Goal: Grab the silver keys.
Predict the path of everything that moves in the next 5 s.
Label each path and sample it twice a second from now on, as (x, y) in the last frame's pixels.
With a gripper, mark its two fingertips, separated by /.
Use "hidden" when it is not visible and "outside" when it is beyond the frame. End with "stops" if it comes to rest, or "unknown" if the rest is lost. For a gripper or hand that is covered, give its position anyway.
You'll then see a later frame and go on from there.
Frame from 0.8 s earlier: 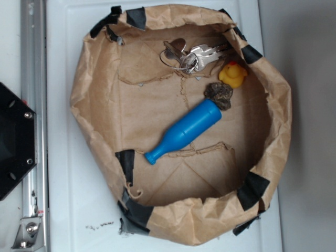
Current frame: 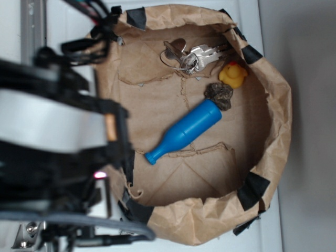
blue plastic bottle: (186, 130) (186, 130) (186, 130) (186, 130) (186, 130) (186, 130) (186, 130) (192, 133) stops
robot's right gripper: (93, 113)/(100, 189) (154, 71)/(142, 133) (160, 68)/(146, 127) (161, 66)/(147, 125) (183, 70)/(172, 120) (184, 67)/(173, 114) (185, 64)/(174, 109) (194, 55)/(183, 98) (187, 64)/(180, 93) (183, 73)/(179, 85) (178, 72)/(175, 83)

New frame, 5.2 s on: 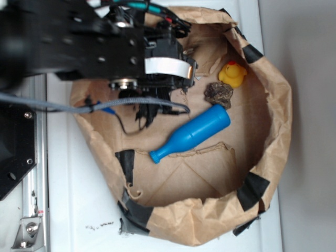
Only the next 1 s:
robot's right gripper: (174, 74)/(172, 87) (159, 127)/(156, 142) (174, 113)/(173, 128)

